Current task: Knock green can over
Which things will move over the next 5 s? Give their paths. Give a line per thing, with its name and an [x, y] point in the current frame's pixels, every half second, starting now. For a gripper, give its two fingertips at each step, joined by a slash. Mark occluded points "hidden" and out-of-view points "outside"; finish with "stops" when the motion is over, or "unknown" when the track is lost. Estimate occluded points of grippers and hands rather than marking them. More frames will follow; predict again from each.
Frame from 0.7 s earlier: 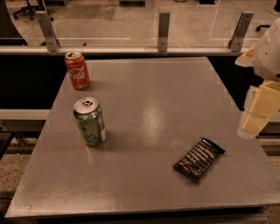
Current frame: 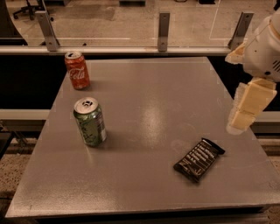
green soda can: [90, 122] [90, 122] [90, 122] [90, 122] [90, 122] [90, 122] [90, 122] [90, 122] [90, 122] [91, 122] [100, 112]
robot gripper: [234, 130]/[227, 59] [203, 121]/[198, 55] [175, 115]/[171, 54] [149, 119]/[145, 58] [129, 124]/[124, 64] [117, 130]/[111, 71] [105, 137]/[98, 78] [97, 144]/[88, 84] [89, 141]/[81, 95] [84, 135]/[78, 105] [93, 123]/[88, 95]

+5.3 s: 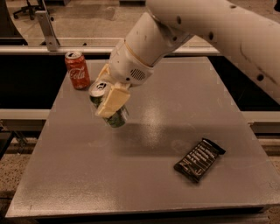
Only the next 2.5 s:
green soda can: [109, 104] [116, 101] [121, 103] [123, 107] [125, 112] [126, 116]
robot gripper: [101, 114]/[96, 86] [110, 113]/[102, 86] [116, 116]/[105, 89] [119, 121]/[107, 93] [121, 127]/[108, 99] [122, 132]/[109, 104]

